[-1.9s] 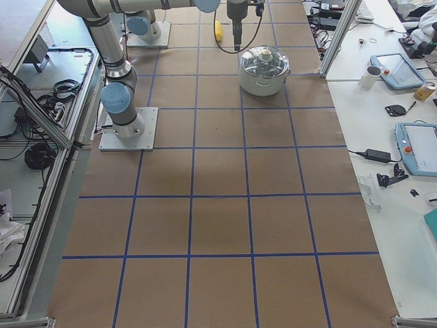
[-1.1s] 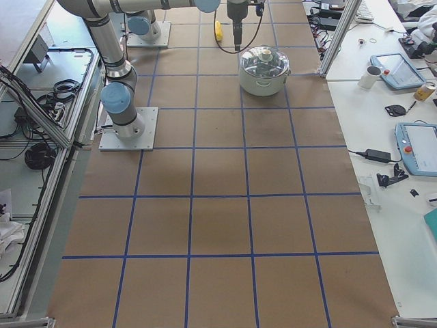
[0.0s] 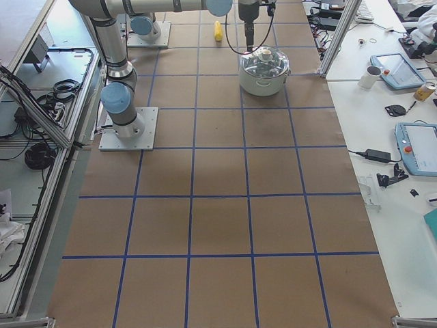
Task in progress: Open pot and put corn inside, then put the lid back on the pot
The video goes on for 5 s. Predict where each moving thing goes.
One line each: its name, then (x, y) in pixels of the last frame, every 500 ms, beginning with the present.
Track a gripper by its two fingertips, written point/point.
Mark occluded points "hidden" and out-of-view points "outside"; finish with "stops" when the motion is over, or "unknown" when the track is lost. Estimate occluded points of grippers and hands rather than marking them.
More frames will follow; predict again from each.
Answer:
glass pot lid: (264, 61) (264, 61) (264, 61) (264, 61) (264, 60) (263, 54) (261, 48) (256, 43) (243, 42) (239, 46) (235, 51)
robot's left gripper: outside outside outside outside outside outside outside outside/(227, 2) (211, 9)/(226, 11) (212, 19)/(226, 18) (212, 25)/(225, 25)
robot's right gripper: (249, 40)/(250, 52) (268, 36)/(269, 48) (270, 44)/(270, 55) (268, 50)/(269, 61) (268, 52)/(268, 61) (268, 54)/(268, 60) (268, 48)/(268, 54) (259, 34)/(260, 40) (244, 33)/(244, 39) (241, 34)/(240, 41) (237, 43)/(237, 50)

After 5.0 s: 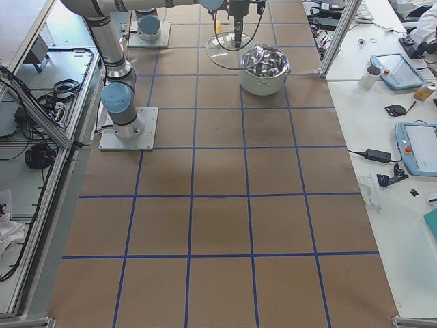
yellow corn cob: (218, 31) (218, 31) (218, 30) (218, 30) (219, 28) (225, 15) (239, 12) (257, 14) (266, 21) (268, 33) (269, 45)
robot's left gripper: (212, 25)/(226, 24) (208, 30)/(222, 31) (207, 33)/(221, 33) (212, 34)/(219, 35) (215, 32)/(219, 32) (223, 18)/(227, 17) (242, 2)/(247, 1) (258, 12)/(263, 10) (258, 31)/(264, 29) (271, 42)/(276, 40) (267, 48)/(273, 47)

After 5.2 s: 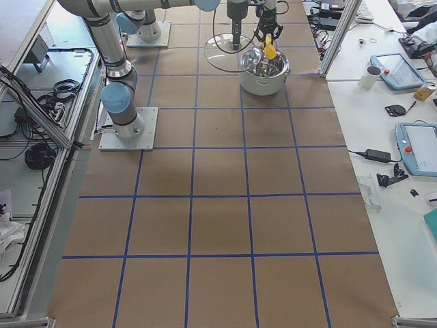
glass pot lid: (233, 53) (233, 53) (233, 53) (233, 53) (233, 53) (237, 52) (247, 51) (256, 50) (260, 52) (263, 56) (264, 59)
yellow corn cob: (270, 49) (269, 53) (268, 56) (266, 61) (264, 67) (263, 70) stops
robot's left gripper: (265, 50)/(271, 48) (265, 54)/(271, 53) (264, 57)/(270, 56) (263, 61)/(269, 60) (261, 62)/(272, 60) (259, 52)/(277, 48) (254, 35)/(272, 32) (248, 5)/(264, 3) outside outside outside
robot's right gripper: (236, 43)/(236, 50) (237, 43)/(237, 50) (237, 43)/(237, 50) (237, 43)/(237, 50) (237, 43)/(237, 50) (237, 43)/(237, 50) (242, 42)/(242, 49) (261, 40)/(261, 47) (266, 39)/(266, 45) (267, 50)/(267, 56) (267, 53)/(267, 59)

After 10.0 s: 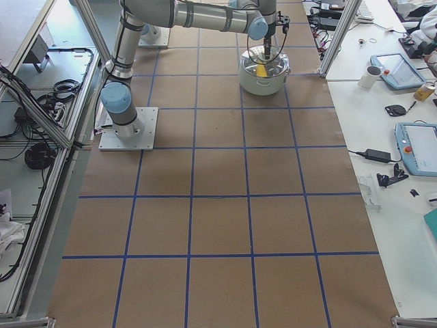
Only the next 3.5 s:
robot's right gripper: (268, 54)/(268, 60) (267, 55)/(267, 61) (267, 53)/(267, 62) (265, 47)/(265, 59) (250, 47)/(250, 59) (239, 42)/(238, 55) (232, 39)/(231, 53) (231, 39)/(231, 53)

